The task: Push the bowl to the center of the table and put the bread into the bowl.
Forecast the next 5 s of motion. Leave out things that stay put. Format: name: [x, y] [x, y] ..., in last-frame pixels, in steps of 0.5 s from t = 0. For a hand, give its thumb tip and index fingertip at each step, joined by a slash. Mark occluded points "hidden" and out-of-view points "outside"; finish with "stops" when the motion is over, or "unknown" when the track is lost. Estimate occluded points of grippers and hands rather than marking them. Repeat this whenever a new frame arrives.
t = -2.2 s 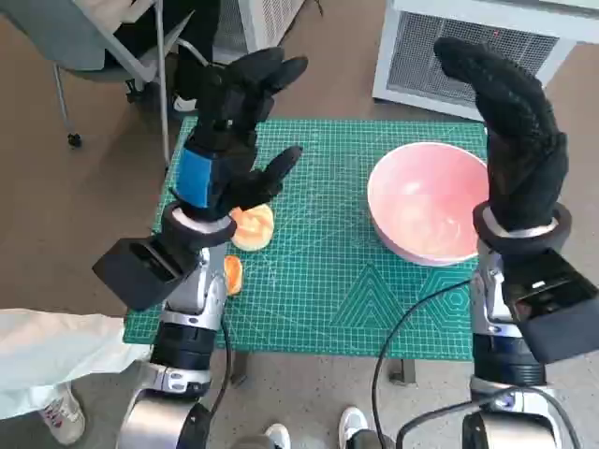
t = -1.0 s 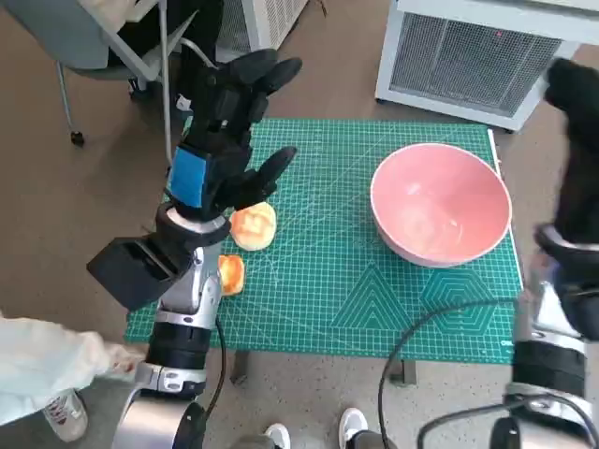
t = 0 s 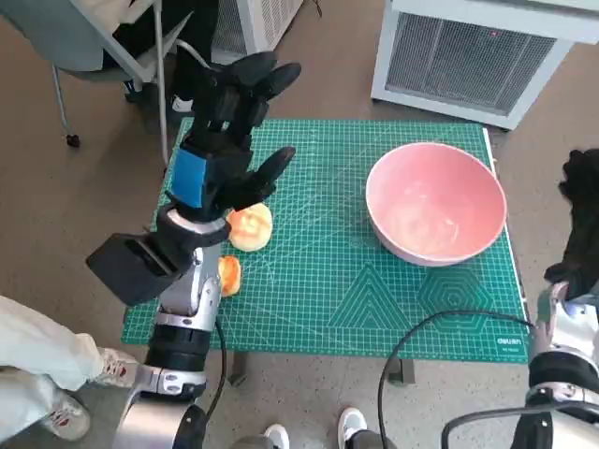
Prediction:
pink bowl: [436, 204] [436, 204] [414, 204] [391, 205] [372, 206] [357, 208] stops
left robot hand: [292, 150]/[298, 67] [287, 153]/[293, 68] [276, 157]/[279, 71] [265, 160]/[265, 74] [251, 167]/[248, 82] [233, 181]/[229, 97] [205, 222]/[213, 141] [179, 266]/[202, 189] [174, 292]/[207, 222] [190, 304]/[224, 245] [205, 300]/[232, 250]
right robot hand: [597, 168]/[577, 154] [582, 178]/[543, 169] [547, 164]/[510, 159] [512, 150]/[477, 148] [483, 139]/[449, 139] [465, 132]/[431, 134] [466, 119]/[428, 78] [471, 111]/[425, 28] [471, 129]/[410, 52] [470, 142]/[407, 61] [470, 148]/[406, 68]

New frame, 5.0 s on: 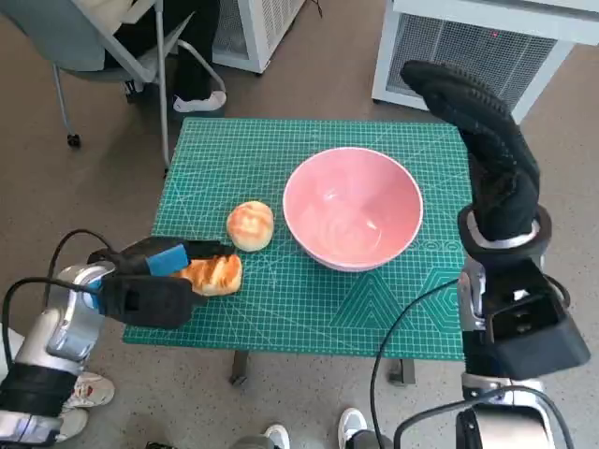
long ridged bread loaf: [204, 276] [201, 287] [202, 287] [204, 287] [204, 287] [204, 287] [204, 287] [204, 287] [204, 287] [206, 272] [211, 232]
left robot hand: [205, 300]/[232, 250] [201, 261]/[225, 230] [257, 219]/[282, 194] [313, 177]/[338, 158] [317, 176]/[342, 160] [223, 237]/[271, 189] [169, 287]/[228, 212] [178, 304]/[229, 231] [197, 308]/[238, 245] [209, 293]/[244, 237] [213, 258]/[247, 205]
right robot hand: [470, 148]/[406, 68] [473, 152]/[410, 73] [479, 151]/[416, 72] [484, 150]/[422, 71] [491, 157]/[430, 80] [499, 167]/[439, 91] stops

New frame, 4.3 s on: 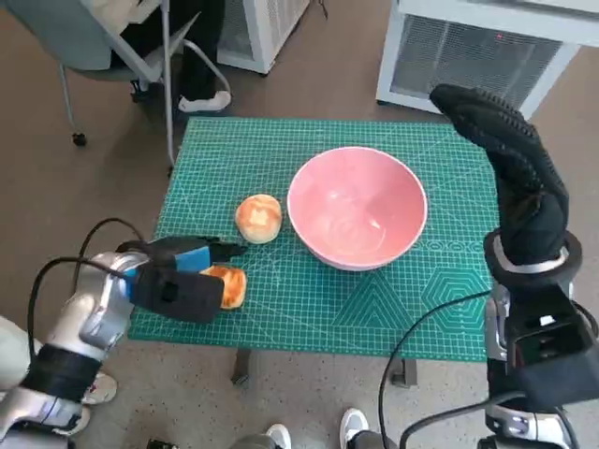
long ridged bread loaf: [204, 287] [209, 248] [214, 209] [261, 157] [350, 170] [363, 206] [365, 213] [359, 221] [347, 235] stops
left robot hand: [208, 308]/[243, 250] [211, 272]/[246, 218] [215, 236]/[248, 186] [259, 187]/[294, 128] [336, 194]/[382, 148] [351, 221]/[394, 186] [340, 223]/[387, 172] [307, 186]/[352, 109] [266, 181]/[303, 101] [251, 202]/[281, 136] [251, 219]/[279, 167]
right robot hand: [497, 169]/[435, 93] [497, 169]/[435, 92] [497, 168]/[434, 92] [497, 168]/[435, 90] [499, 165]/[436, 87] [501, 166]/[437, 88] [503, 168]/[439, 90] [506, 168]/[444, 90] [507, 168]/[445, 91] stops

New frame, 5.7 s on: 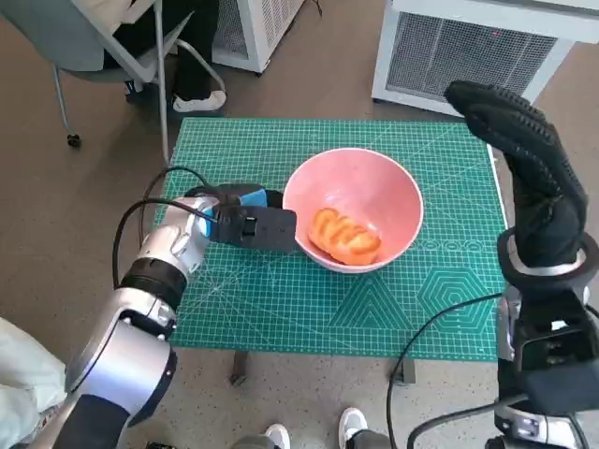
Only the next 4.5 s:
round bread bun: hidden [265, 190] [294, 123] [346, 152] [362, 201] [363, 205] [364, 199] [355, 201] [347, 198] [347, 198]
left robot hand: [255, 239]/[281, 205] [270, 207]/[296, 170] [300, 149]/[327, 112] [347, 177]/[381, 149] [356, 222]/[393, 200] [357, 208]/[397, 148] [355, 176]/[393, 65] [312, 147]/[318, 5] [296, 153]/[310, 9] [291, 159]/[314, 16]
right robot hand: [512, 168]/[450, 90] [511, 169]/[446, 90] [510, 169]/[445, 91] [508, 169]/[443, 91] [510, 169]/[444, 90] [511, 167]/[446, 89] [512, 163]/[448, 84] [514, 147]/[450, 63] [511, 128]/[446, 40] [504, 123]/[440, 35]

